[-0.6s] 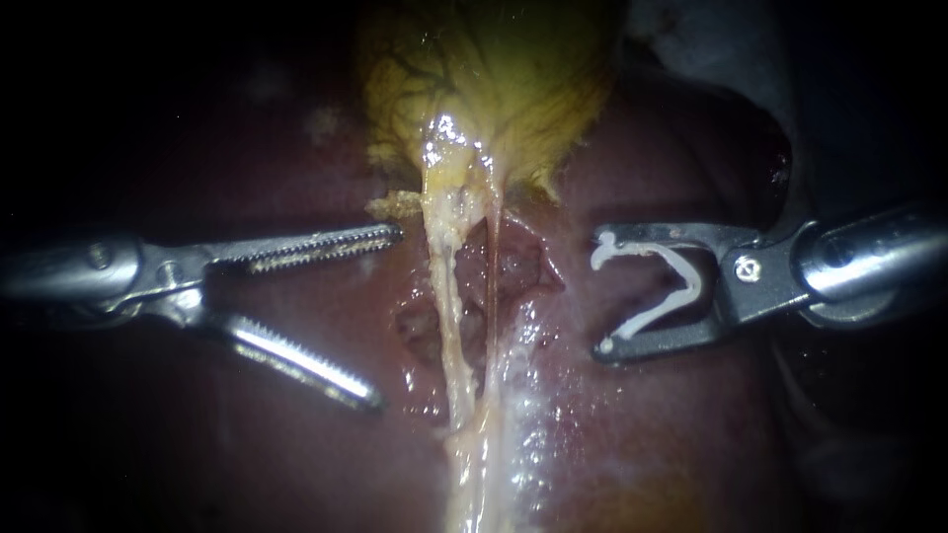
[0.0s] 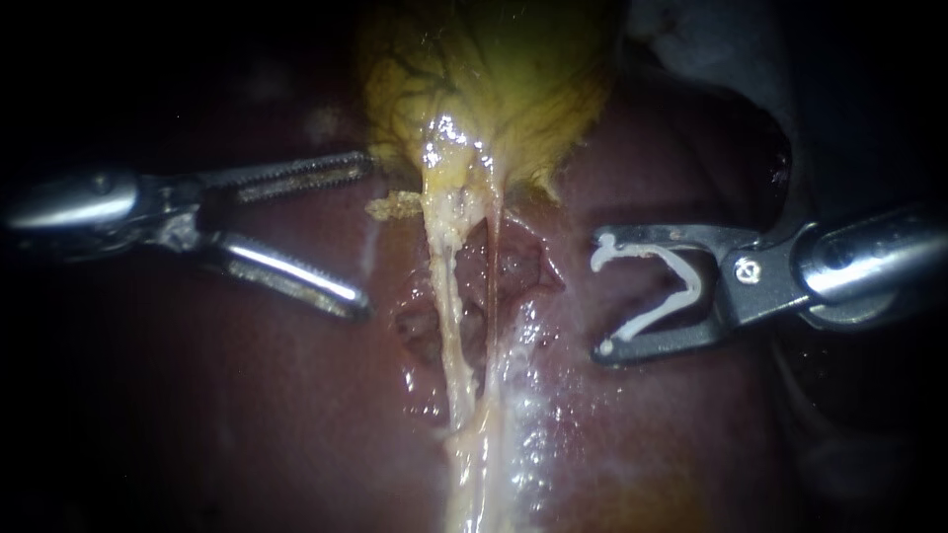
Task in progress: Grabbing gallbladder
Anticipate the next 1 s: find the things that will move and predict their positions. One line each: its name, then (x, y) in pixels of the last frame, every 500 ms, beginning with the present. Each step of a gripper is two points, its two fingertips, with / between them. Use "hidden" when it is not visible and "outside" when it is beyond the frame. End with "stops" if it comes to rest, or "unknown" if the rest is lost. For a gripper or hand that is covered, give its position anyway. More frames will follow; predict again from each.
left gripper: (373, 163)/(366, 308) (398, 144)/(396, 249) (434, 182)/(430, 225)

